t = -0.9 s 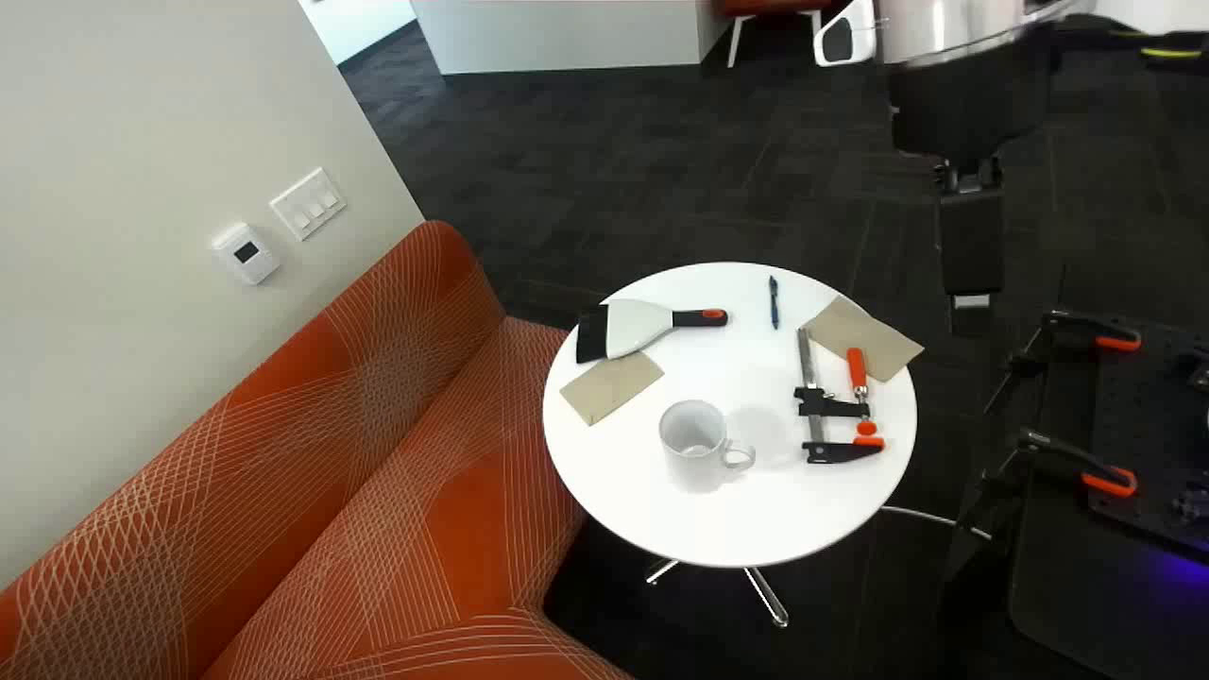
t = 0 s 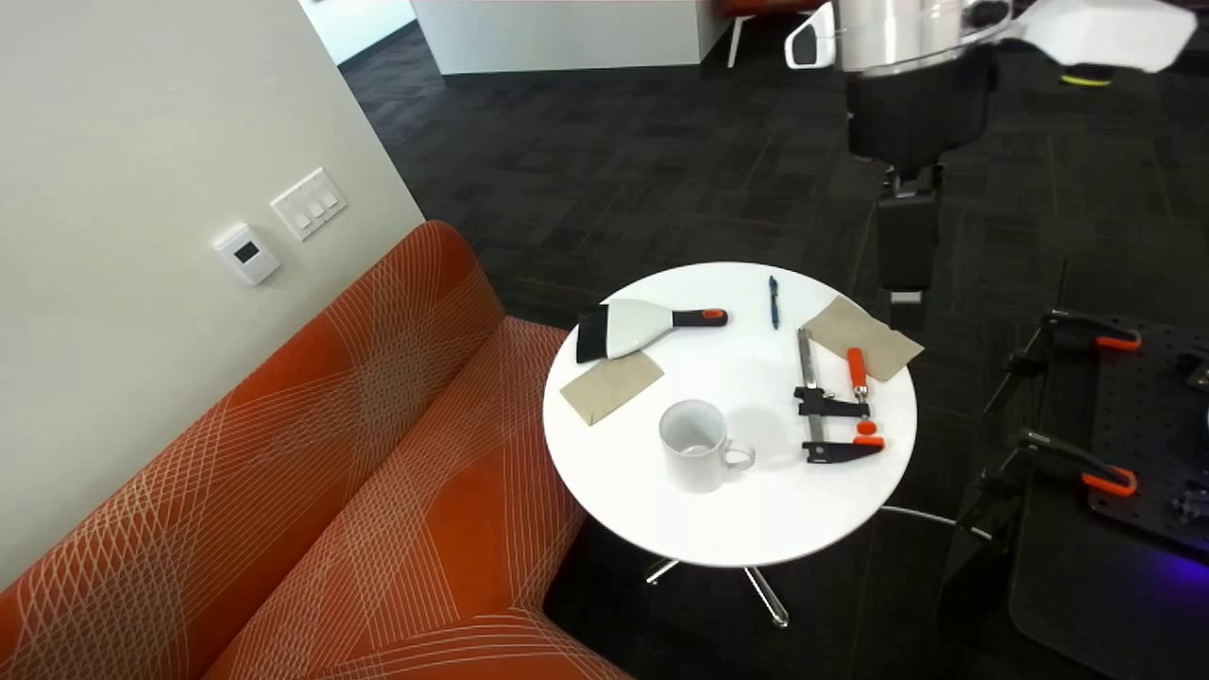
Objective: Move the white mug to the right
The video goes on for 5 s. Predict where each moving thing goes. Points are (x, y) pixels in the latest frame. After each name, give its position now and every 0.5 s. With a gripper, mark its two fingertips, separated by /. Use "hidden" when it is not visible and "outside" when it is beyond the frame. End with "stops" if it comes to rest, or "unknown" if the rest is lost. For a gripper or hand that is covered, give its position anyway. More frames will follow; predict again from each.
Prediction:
white mug: (697, 446) (697, 446) (697, 446) (697, 446) (697, 446) (697, 446) (697, 446) (697, 446) (692, 447) (682, 437) (680, 385)
gripper: (911, 266)/(905, 322) (792, 280)/(772, 330) (738, 313)/(713, 361) (730, 321)/(705, 367) (726, 332)/(700, 377) (720, 353)/(694, 396) (714, 373)/(689, 416) (708, 393)/(687, 433) (697, 416)/(690, 430) (695, 415)/(692, 419) (699, 365)/(695, 369)

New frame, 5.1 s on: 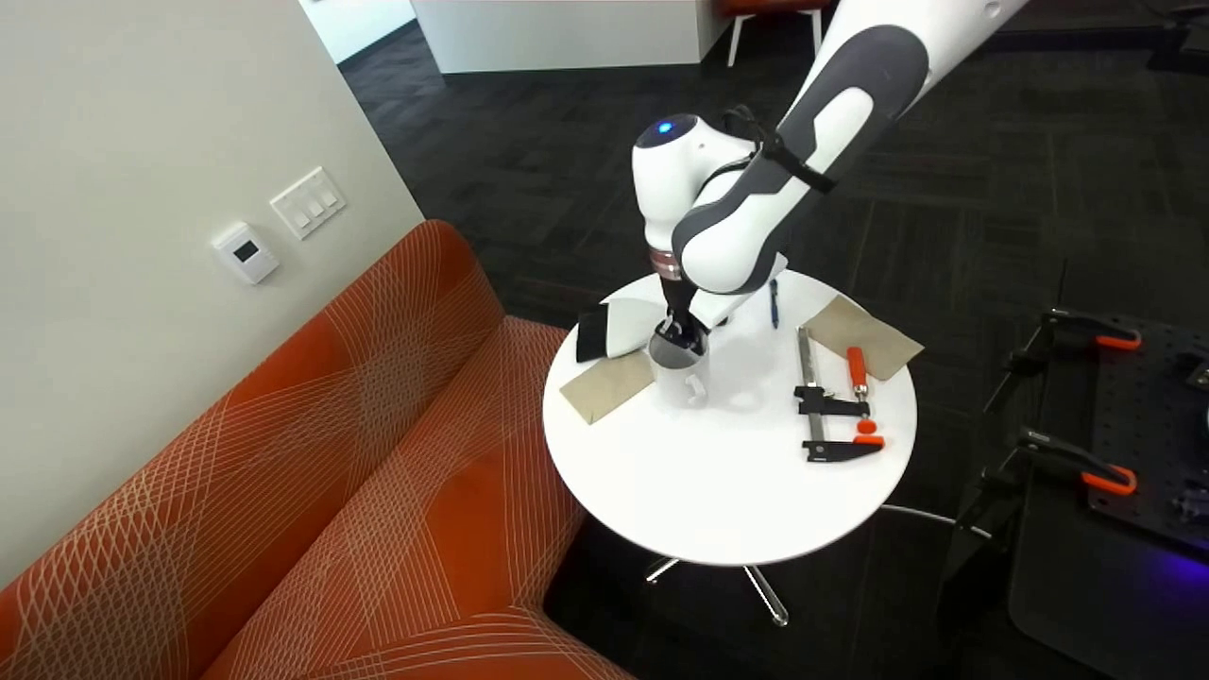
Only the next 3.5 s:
white mug: (680, 368) (686, 334) (693, 323) (695, 331) stops
gripper: (702, 349)/(698, 353) (712, 315)/(707, 318) (720, 309)/(715, 311) (723, 320)/(718, 323) (724, 322)/(715, 326) (727, 305)/(691, 321) (746, 293)/(694, 317) unknown

